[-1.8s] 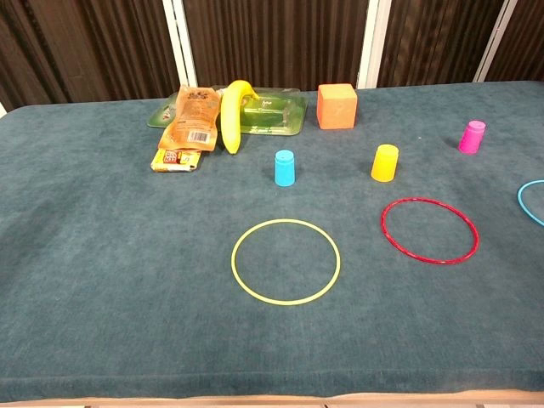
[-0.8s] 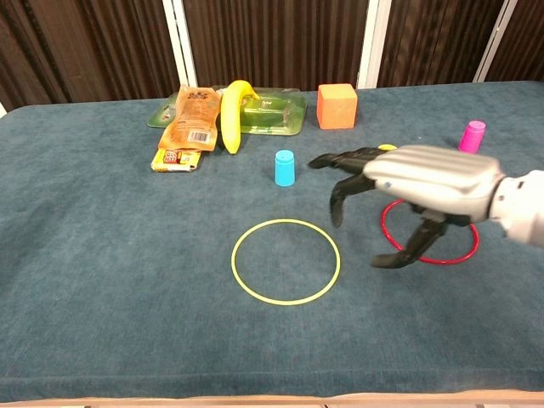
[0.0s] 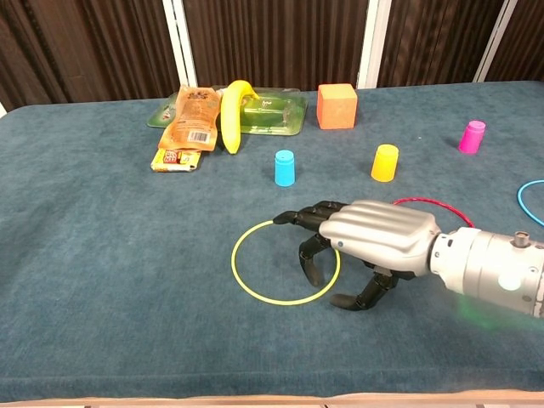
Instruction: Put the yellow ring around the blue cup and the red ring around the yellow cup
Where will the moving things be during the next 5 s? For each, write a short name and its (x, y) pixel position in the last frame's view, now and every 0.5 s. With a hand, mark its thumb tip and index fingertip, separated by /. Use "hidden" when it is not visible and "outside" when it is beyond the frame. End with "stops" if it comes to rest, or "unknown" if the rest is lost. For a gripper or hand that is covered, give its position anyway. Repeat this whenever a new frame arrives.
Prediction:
yellow ring: (286, 262) (286, 262) (284, 264) (285, 260) (288, 229) (292, 178) (284, 168) (280, 180) stops
five-fingered robot hand: (332, 300)/(318, 286) (325, 296)/(319, 289) (323, 295)/(321, 292) (324, 296)/(322, 293) (325, 269)/(323, 265) (322, 218)/(320, 213) (319, 193)/(298, 167) (399, 220)/(363, 181) (472, 252)/(443, 224) (480, 264)/(467, 251) (465, 262)/(462, 257)

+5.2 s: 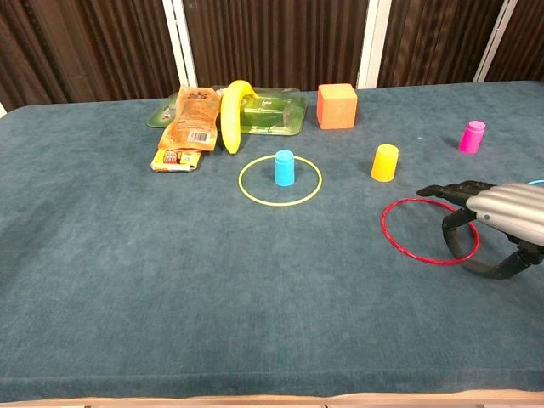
red ring: (430, 231) (430, 231) (430, 231) (421, 214) (388, 157) (392, 138) (397, 169) (396, 179) stops
five-fingered robot hand: (462, 263)/(460, 258) (462, 264)/(459, 259) (462, 263)/(459, 259) (456, 232)/(453, 227) (424, 173)/(421, 167) (419, 151)/(417, 146) (436, 171)/(412, 114) outside outside outside outside

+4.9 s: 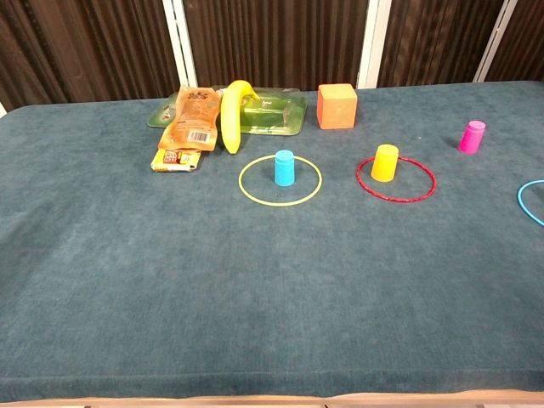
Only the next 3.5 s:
blue ring: (542, 208) (542, 208) (542, 208) (542, 209) (542, 205) (542, 199) (542, 171) (513, 114)
robot's right hand: outside outside outside outside outside outside outside (523, 126)

